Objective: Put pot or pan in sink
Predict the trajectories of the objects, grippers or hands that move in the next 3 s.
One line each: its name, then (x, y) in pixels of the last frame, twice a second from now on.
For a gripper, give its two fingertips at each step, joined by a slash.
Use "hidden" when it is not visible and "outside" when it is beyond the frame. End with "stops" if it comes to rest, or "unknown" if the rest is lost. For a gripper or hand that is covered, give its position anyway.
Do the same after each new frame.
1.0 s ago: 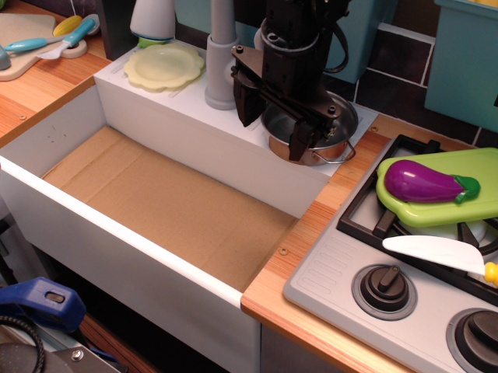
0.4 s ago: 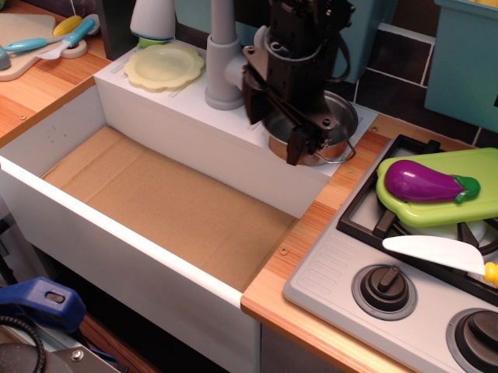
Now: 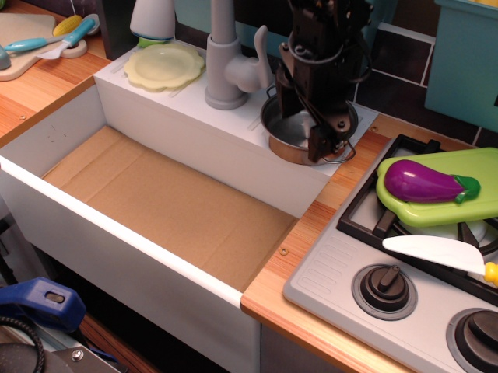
silver pot: (309, 127) (308, 127) (302, 126) (298, 122) (286, 125) (267, 145) (220, 165)
black gripper: (285, 119)/(314, 162) (282, 130)/(308, 168) (264, 133)/(286, 168) (278, 142)/(293, 169) (295, 160)/(303, 172) (294, 178)/(300, 187) (252, 203)/(258, 211)

